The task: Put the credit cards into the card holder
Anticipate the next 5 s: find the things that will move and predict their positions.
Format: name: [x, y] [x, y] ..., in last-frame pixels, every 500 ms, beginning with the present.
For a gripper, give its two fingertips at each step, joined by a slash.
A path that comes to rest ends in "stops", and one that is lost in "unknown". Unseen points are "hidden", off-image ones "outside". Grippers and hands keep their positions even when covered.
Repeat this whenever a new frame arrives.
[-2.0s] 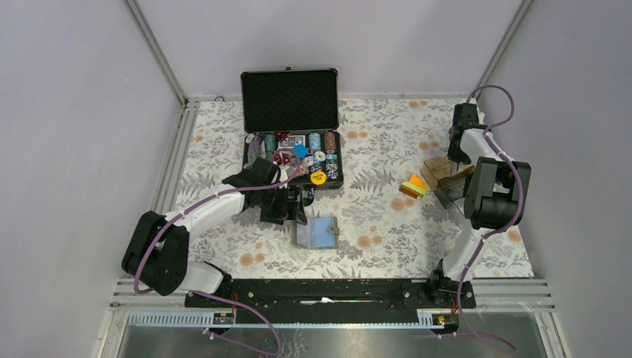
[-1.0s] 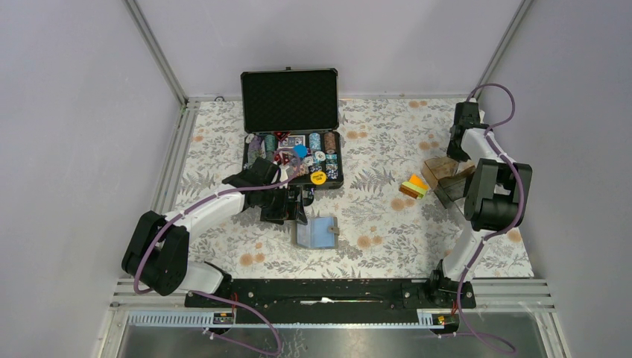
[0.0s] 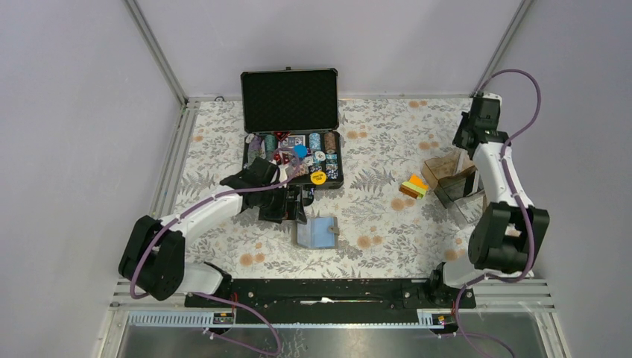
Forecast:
white credit card with black stripe: [460, 161] [400, 161] [341, 160] [331, 172] [321, 185] [314, 206] [312, 225] [307, 230] stops
robot's left gripper: [282, 221]/[306, 221] [283, 199]/[307, 200] [313, 183]/[324, 189] [325, 182]/[327, 185] [321, 191]/[321, 191] [314, 218]/[314, 218] [311, 229]/[312, 229] [306, 230]/[306, 230] [304, 235]/[304, 235] [305, 237]/[306, 237] [306, 231]/[307, 231]
robot's right gripper: [462, 141]/[462, 141] [394, 150]/[394, 150] [352, 161]/[352, 161] [338, 174]/[338, 174] [336, 187]/[341, 181] [341, 213]/[356, 210] [325, 228]/[344, 223] [322, 227]/[337, 222] [337, 225]/[337, 225] stops

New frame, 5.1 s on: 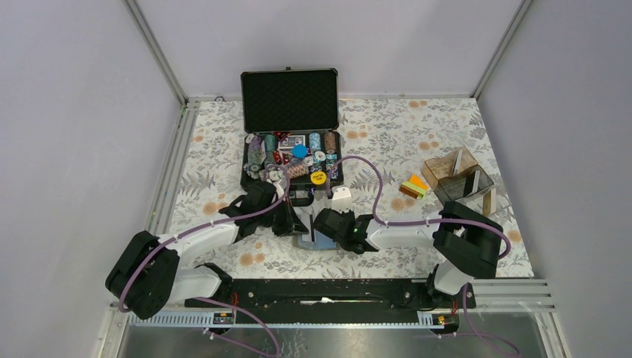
white credit card with black stripe: [306, 227] [307, 229] [307, 232] [309, 233] [310, 234] [312, 236] [314, 237] stops
robot's left gripper: [307, 231]/[307, 231] [307, 234]/[308, 234] [308, 235]/[308, 235] [311, 236]/[311, 236] [311, 237]/[312, 237] [311, 238]/[311, 238] [315, 240]/[315, 240] [314, 240]/[314, 240] [313, 239]/[313, 239] [316, 240]/[316, 240] [320, 240]/[320, 240]

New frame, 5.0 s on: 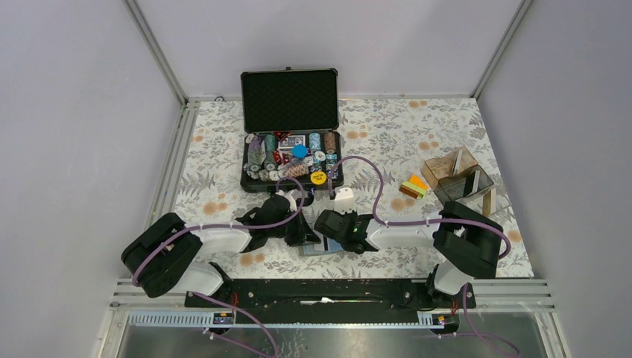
robot's left gripper: [319, 240]/[320, 240] [320, 240]/[320, 240] [321, 241]/[322, 241] [315, 241]/[321, 239] [307, 239]/[319, 237] [300, 237]/[319, 235] [296, 236]/[315, 235] [300, 237]/[318, 236] [305, 239]/[322, 237] [305, 239]/[319, 238] [297, 235]/[311, 233]

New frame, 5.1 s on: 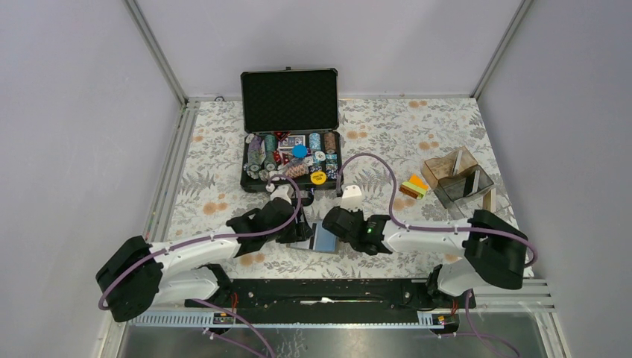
robot's left gripper: [297, 233]/[312, 232] [296, 232]/[311, 231] [295, 232]/[310, 231] [290, 230]/[306, 228] [288, 232]/[302, 231] stops
robot's right gripper: [342, 227]/[348, 226] [325, 226]/[335, 224] [314, 237]/[327, 235] [314, 236]/[324, 235] [312, 241]/[320, 241] [314, 238]/[323, 238] [309, 235]/[318, 235] [312, 231]/[320, 231] [315, 232]/[318, 232] [312, 234]/[313, 234] [311, 234]/[312, 234]

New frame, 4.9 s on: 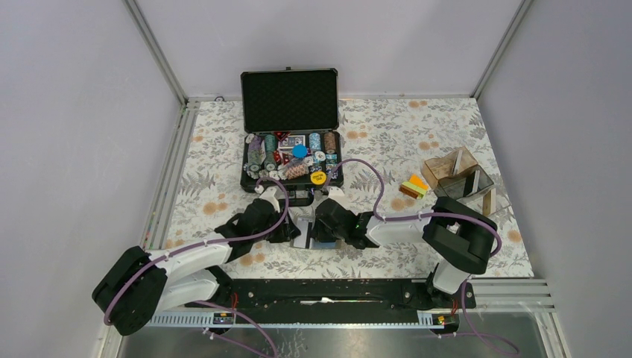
white credit card with black stripe: [303, 234] [302, 234] [300, 234] [303, 234] [302, 231] [301, 227] [303, 223] [307, 222] [309, 223] [310, 225] [308, 230]
robot's left gripper: [292, 232]/[300, 232] [293, 233]/[298, 232] [293, 233]/[294, 233] [295, 232]/[296, 232] [295, 234]/[295, 234] [293, 227]/[293, 227] [295, 220]/[295, 220] [300, 219]/[300, 219] [300, 221]/[305, 223] [307, 227]/[308, 227] [306, 228]/[306, 228]
robot's right gripper: [311, 234]/[312, 234] [310, 234]/[312, 234] [310, 234]/[313, 234] [306, 228]/[312, 228] [306, 234]/[314, 233] [323, 219]/[334, 218] [318, 220]/[328, 216] [309, 223]/[314, 220] [309, 220]/[309, 220] [309, 225]/[309, 225] [315, 222]/[322, 215]

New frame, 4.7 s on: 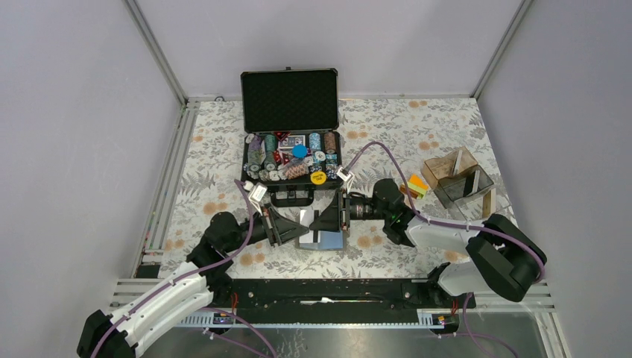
robot's left gripper: [308, 228]/[308, 228] [305, 234]/[305, 234] [304, 235]/[305, 235] [307, 234]/[307, 234] [312, 232]/[312, 232] [313, 232]/[314, 232] [315, 234]/[315, 234] stops
robot's right gripper: [309, 226]/[310, 224] [325, 221]/[338, 215] [341, 234]/[360, 231] [340, 232]/[356, 230] [341, 232]/[352, 230] [343, 231]/[348, 231] stops

